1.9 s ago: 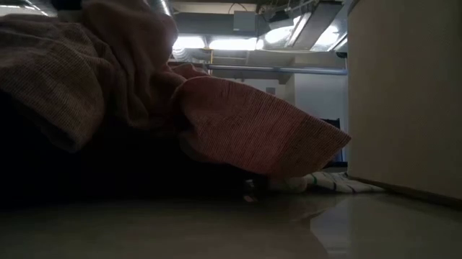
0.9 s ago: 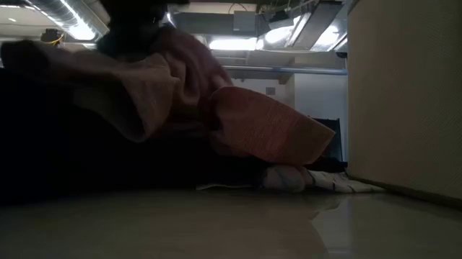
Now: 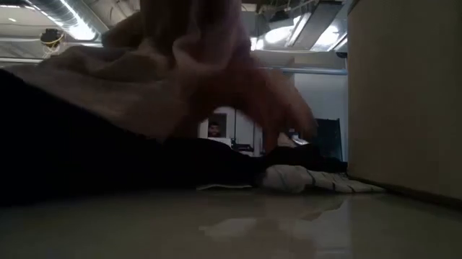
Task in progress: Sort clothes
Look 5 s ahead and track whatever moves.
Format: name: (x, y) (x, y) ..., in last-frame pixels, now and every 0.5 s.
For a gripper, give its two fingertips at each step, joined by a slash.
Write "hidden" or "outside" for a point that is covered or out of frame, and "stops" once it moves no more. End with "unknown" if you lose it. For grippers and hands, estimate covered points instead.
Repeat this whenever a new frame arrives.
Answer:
pink shirt: (173, 73) (165, 72) (123, 64) (108, 76) (105, 85) (104, 85) (103, 85) (103, 86) (104, 87) (105, 81) (107, 75)
left gripper: outside outside outside outside (146, 59)/(175, 59) (137, 38)/(165, 42) (128, 26)/(155, 33) (119, 51)/(144, 53) (121, 78)/(136, 70) (125, 71)/(139, 65) (130, 63)/(143, 60)

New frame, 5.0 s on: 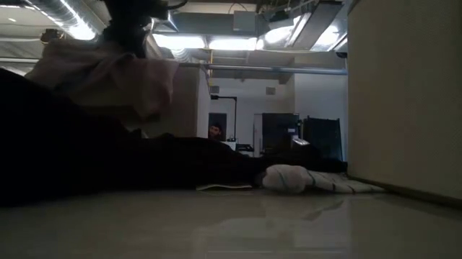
pink shirt: (107, 75) (110, 58) (103, 62) (103, 61) (106, 62) (111, 73) (109, 76) (108, 76) (108, 76) hidden hidden
left gripper: (130, 63)/(143, 60) (151, 58)/(161, 54) (135, 45)/(149, 41) (114, 30)/(128, 26) (147, 63)/(158, 60) (145, 73)/(162, 70) (137, 69)/(156, 66) (123, 42)/(155, 33) (115, 45)/(149, 22) (115, 59)/(146, 46) (111, 59)/(144, 46)

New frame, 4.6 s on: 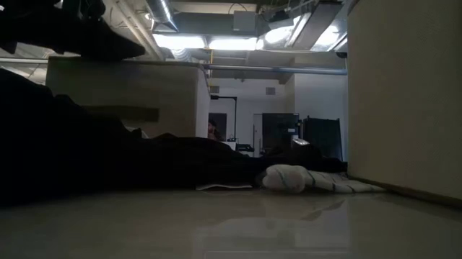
plain white sock: (143, 140) (143, 140) (143, 140) (143, 140) hidden hidden hidden (185, 61) hidden hidden hidden
left gripper: (115, 61)/(146, 51) (110, 59)/(144, 44) (108, 58)/(143, 42) (108, 57)/(143, 40) (112, 58)/(143, 40) (117, 60)/(143, 40) (114, 60)/(143, 43) (110, 61)/(142, 46) (108, 63)/(141, 49) (106, 65)/(140, 52) (105, 66)/(140, 55)
right gripper: outside (173, 59)/(189, 64) (162, 76)/(172, 84) (146, 108)/(152, 117) (137, 128)/(144, 135) (134, 138)/(140, 142) outside outside outside outside outside

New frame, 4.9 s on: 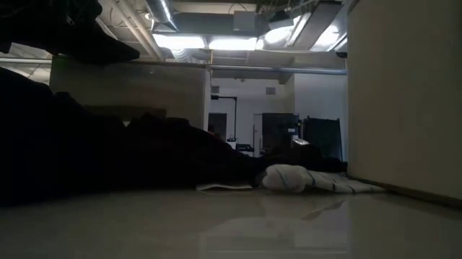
beige fabric bin with handle: (129, 109) (129, 109) (129, 109) (129, 109) (129, 109) (129, 109) (126, 107) (121, 104) (119, 103) (119, 105) (119, 108)
white striped sock: (316, 181) (316, 181) (316, 181) (316, 181) (315, 180) (308, 179) (284, 150) (256, 108) hidden hidden hidden
beige fabric bin: (408, 95) (408, 95) (408, 95) (408, 95) (408, 95) (407, 97) (402, 98) (397, 99) stops
left gripper: (105, 66)/(140, 55) (105, 66)/(140, 55) (105, 66)/(140, 55) (103, 67)/(140, 55) (101, 69)/(139, 57) (101, 67)/(139, 54) (97, 59)/(135, 42) (90, 53)/(121, 36) (91, 46)/(104, 42) (95, 60)/(104, 58) (100, 79)/(108, 76)
right gripper: outside outside outside (239, 117)/(265, 114) (265, 160)/(297, 163) (269, 169)/(290, 171) (252, 121)/(261, 123) (224, 47)/(230, 51) outside outside outside

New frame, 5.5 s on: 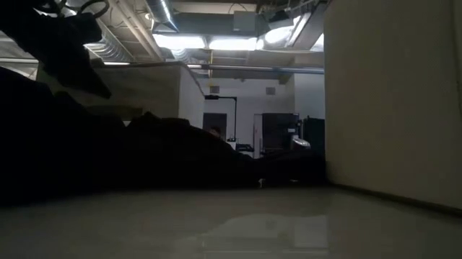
gray sock: hidden hidden hidden hidden hidden (126, 45) (145, 18) hidden (185, 3) hidden hidden
left gripper: (105, 98)/(111, 95) (81, 108)/(93, 105) (58, 118)/(76, 114) (40, 131)/(60, 128) (38, 120)/(49, 117) (86, 56)/(93, 52) outside outside outside (92, 40)/(97, 36) (33, 86)/(51, 82)

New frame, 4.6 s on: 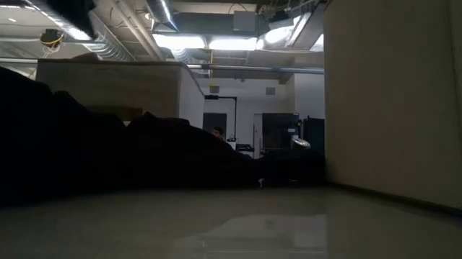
light gray garment: hidden hidden hidden hidden (49, 83) (98, 77) (120, 70) (112, 63) (109, 59) (116, 61) (124, 63)
left gripper: (92, 40)/(97, 36) (18, 97)/(40, 94) (24, 117)/(39, 115) (30, 132)/(37, 131) (41, 65)/(48, 63) outside outside outside outside outside outside

